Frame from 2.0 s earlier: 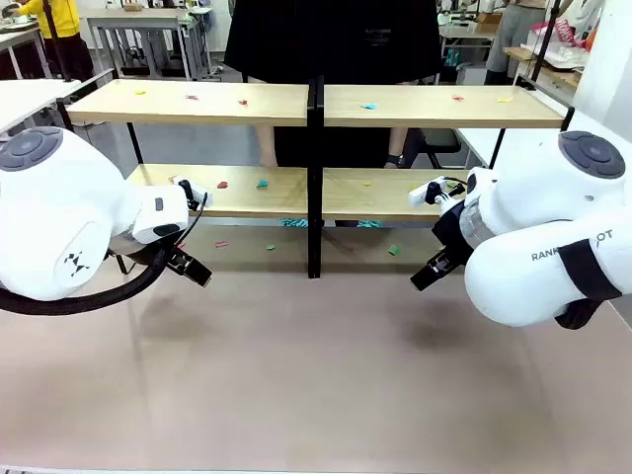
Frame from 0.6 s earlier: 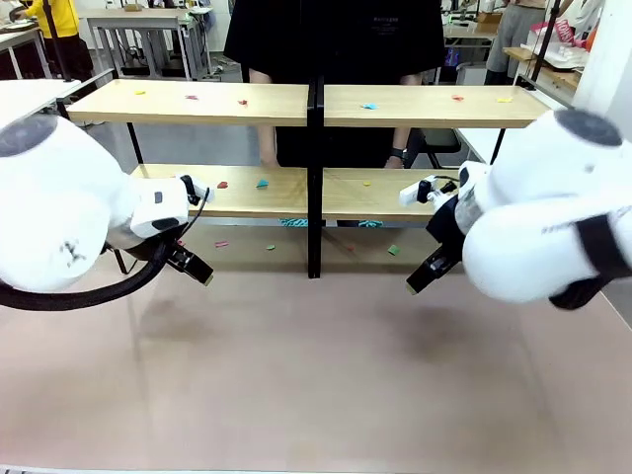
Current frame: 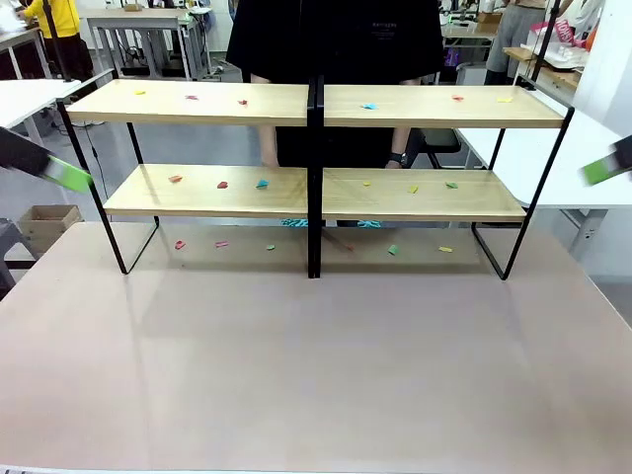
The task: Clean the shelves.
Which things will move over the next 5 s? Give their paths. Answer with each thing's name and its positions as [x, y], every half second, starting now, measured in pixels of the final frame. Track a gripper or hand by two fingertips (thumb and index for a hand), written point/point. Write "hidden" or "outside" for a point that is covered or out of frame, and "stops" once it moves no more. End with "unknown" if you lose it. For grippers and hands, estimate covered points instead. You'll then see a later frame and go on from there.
turquoise microfiber duster: [304, 211] [304, 211] [311, 159] [326, 68] [314, 0] hidden [276, 0] [260, 0] [245, 1] [235, 5] [227, 17]
hand on the left: [284, 196]/[280, 211] [286, 196]/[282, 211] [290, 138]/[287, 158] [296, 56]/[301, 74] [289, 0]/[300, 6] outside outside outside [277, 7]/[261, 3] [278, 17]/[264, 10] [281, 24]/[268, 17]
robot's left gripper: [70, 181]/[40, 168] outside outside outside outside outside outside outside outside outside outside
robot's right gripper: [620, 173]/[577, 174] outside outside outside outside outside outside outside outside outside outside

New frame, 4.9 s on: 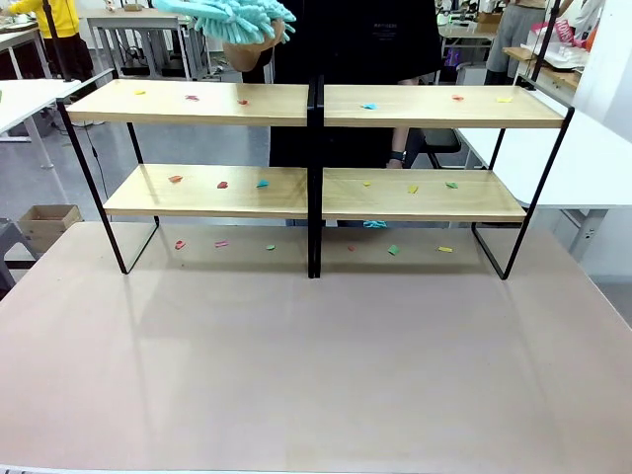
turquoise microfiber duster: [227, 14] [229, 29] [230, 39] [232, 37] [234, 33] [232, 33] [232, 35] [232, 35] [232, 33] [231, 26] [204, 30]
hand on the left: [280, 23]/[268, 16] [282, 29]/[270, 23] [281, 30]/[270, 25] [281, 27]/[270, 23] [282, 25]/[271, 22] [280, 25]/[270, 22] [280, 26]/[270, 23] [280, 26]/[270, 23] [280, 24]/[270, 21] [282, 13]/[272, 9] [290, 21]/[280, 21]
robot's left gripper: outside outside outside outside/[26, 17] outside/[91, 60] [145, 41]/[148, 106] outside/[195, 56] [208, 6]/[211, 54] [215, 16]/[217, 50] [218, 33]/[218, 42] [201, 18]/[202, 28]

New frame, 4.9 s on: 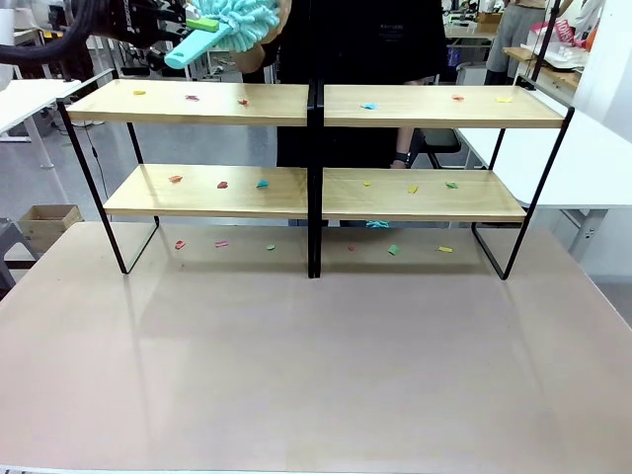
turquoise microfiber duster: [225, 26] [121, 46] [18, 67] [2, 104] hidden [0, 95] [2, 90] [14, 68] [22, 55] hidden hidden
turquoise microfiber duster: [377, 209] [363, 210] [350, 210] hidden hidden [325, 176] [354, 102] [339, 57] [335, 43] [372, 63] [438, 65]
hand on the left: [287, 2]/[276, 0] [300, 98]/[292, 106] [312, 194]/[308, 211] [285, 210]/[280, 225] [284, 206]/[277, 221] [298, 157]/[292, 172] [322, 65]/[317, 77] [321, 27]/[316, 39] [332, 9]/[327, 21] [369, 21]/[362, 36] [417, 29]/[411, 46]
hand on the right: [384, 193]/[387, 209] [388, 199]/[391, 217] [391, 205]/[394, 224] [401, 210]/[405, 226] [406, 206]/[410, 222] [406, 197]/[409, 213] [410, 190]/[413, 207] [408, 189]/[411, 206] [409, 189]/[412, 206] [412, 191]/[415, 207] [414, 191]/[417, 207]
robot's left gripper: [213, 26]/[213, 35] outside outside outside outside outside outside outside outside outside outside

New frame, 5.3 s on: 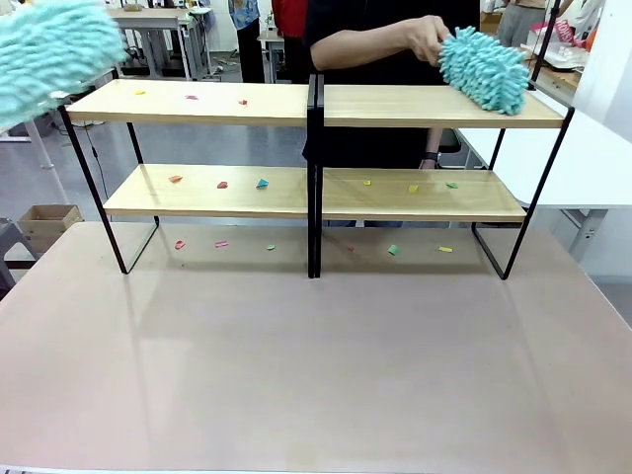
turquoise microfiber duster: [20, 74] [110, 74] [212, 69] [207, 104] [170, 85] [120, 90] [55, 83] [34, 54] [50, 53] [30, 26] hidden
turquoise microfiber duster: [474, 64] [492, 64] [500, 63] [492, 35] [437, 51] [377, 170] hidden hidden hidden [306, 205] [325, 202]
yellow paper scrap: [139, 92] [139, 92] [139, 92] hidden hidden hidden hidden [128, 202] [142, 237] stops
pink paper scrap: [192, 97] hidden hidden hidden hidden hidden hidden [89, 78] hidden [88, 80] [88, 80]
red paper scrap: [243, 102] [243, 102] [243, 102] hidden hidden hidden hidden [89, 97] stops
hand on the left: [447, 34]/[441, 48] [466, 34]/[460, 49] [473, 34]/[468, 47] [457, 17]/[452, 34] [398, 65]/[395, 79] [348, 155]/[340, 165] [298, 200]/[294, 217] [284, 209]/[278, 225] [286, 209]/[280, 225] [297, 197]/[292, 213] [319, 166]/[314, 180]
hand on the right: [416, 191]/[419, 207] [421, 191]/[424, 207] [424, 191]/[427, 207] [427, 192]/[430, 208] [428, 193]/[431, 209] [421, 196]/[424, 212] [410, 201]/[413, 218] [409, 208]/[413, 224] [412, 210]/[416, 226] [409, 203]/[412, 219] [419, 198]/[422, 215]
robot's left gripper: outside [91, 86]/[85, 88] [189, 100]/[182, 101] [187, 130]/[179, 130] [149, 110]/[142, 110] [97, 111]/[89, 110] [28, 99]/[19, 97] outside [14, 82]/[4, 79] outside outside

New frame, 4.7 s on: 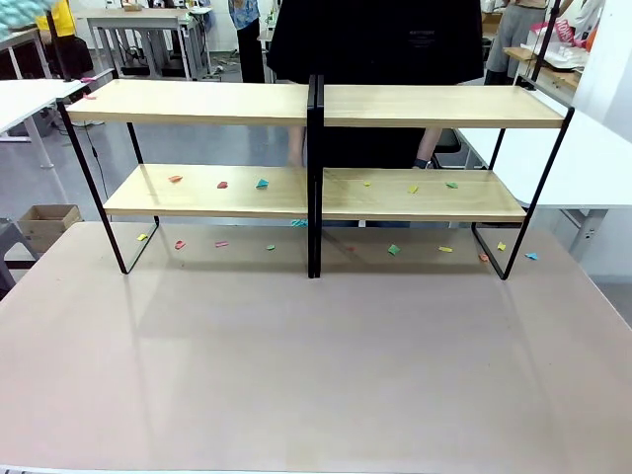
turquoise microfiber duster: [10, 8] hidden hidden [12, 36] [31, 65] [44, 80] [55, 91] [40, 76] [25, 61] [10, 45] [10, 129]
turquoise microfiber duster: [306, 205] [338, 199] [348, 117] [343, 129] [372, 144] [420, 151] [469, 156] [438, 156] [408, 156] [377, 156] [313, 198]
pink paper scrap: [88, 80] [88, 80] [88, 80] [88, 80] hidden hidden hidden hidden hidden [97, 276] [97, 276]
red paper scrap: [89, 97] [89, 97] [89, 97] [89, 97] [89, 97] hidden hidden hidden hidden [151, 226] [151, 226]
yellow paper scrap: [366, 183] [366, 183] [366, 183] hidden hidden hidden hidden hidden hidden [460, 256] [460, 256]
yellow paper scrap: [413, 189] [413, 189] [413, 189] [413, 189] [413, 189] hidden hidden hidden hidden [521, 251] [521, 251]
green paper scrap: [451, 185] [451, 185] [451, 185] [451, 185] [451, 185] hidden hidden hidden hidden [512, 237] [512, 237]
hand on the left: [303, 189]/[298, 204] [329, 150]/[325, 163] [338, 81]/[327, 95] [355, 80]/[343, 94] [386, 92]/[375, 105] [415, 107]/[405, 119] [442, 122]/[433, 133] [411, 131]/[402, 142] [379, 140]/[370, 150] [348, 148]/[339, 158] [306, 182]/[301, 197]
hand on the right: [407, 199]/[409, 215] [428, 198]/[431, 214] [427, 198]/[430, 214] [427, 196]/[430, 213] [427, 195]/[430, 212] [427, 194]/[430, 211] [427, 194]/[430, 210] [426, 194]/[429, 210] [426, 194]/[429, 210] [426, 194]/[429, 210] [415, 200]/[418, 217]
robot's left gripper: outside outside outside outside outside [14, 117]/[7, 116] [1, 108]/outside outside outside outside outside

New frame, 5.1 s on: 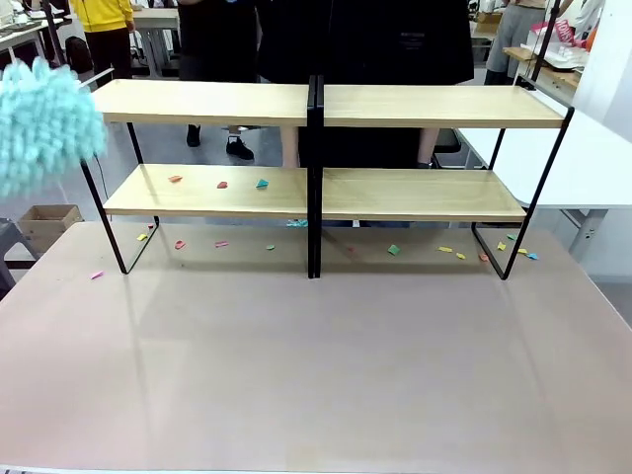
turquoise microfiber duster: [10, 146] [10, 145] [12, 142] [25, 160] [69, 225] [139, 279] [211, 281] [247, 269] [137, 211] [39, 149] [46, 156]
turquoise microfiber duster: [300, 206] hidden hidden [299, 206] [301, 196] [290, 149] [289, 170] [265, 194] [221, 203] [185, 206] [171, 205]
hand on the left: [298, 189]/[293, 204] [291, 206]/[286, 222] [293, 208]/[288, 224] [297, 189]/[292, 204] [304, 160]/[297, 170] [293, 102]/[284, 114] [294, 139]/[285, 146] [277, 158]/[266, 162] [246, 162]/[235, 164] [224, 163]/[211, 165] [220, 163]/[205, 166]
hand on the right: [413, 201]/[416, 218] [410, 210]/[413, 225] [413, 210]/[416, 226] [412, 200]/[415, 217] [415, 195]/[418, 211] stops
robot's left gripper: outside outside outside outside outside [67, 327]/[68, 323] [118, 313]/[117, 310] [213, 302]/[207, 300] [76, 279]/[74, 278] outside outside

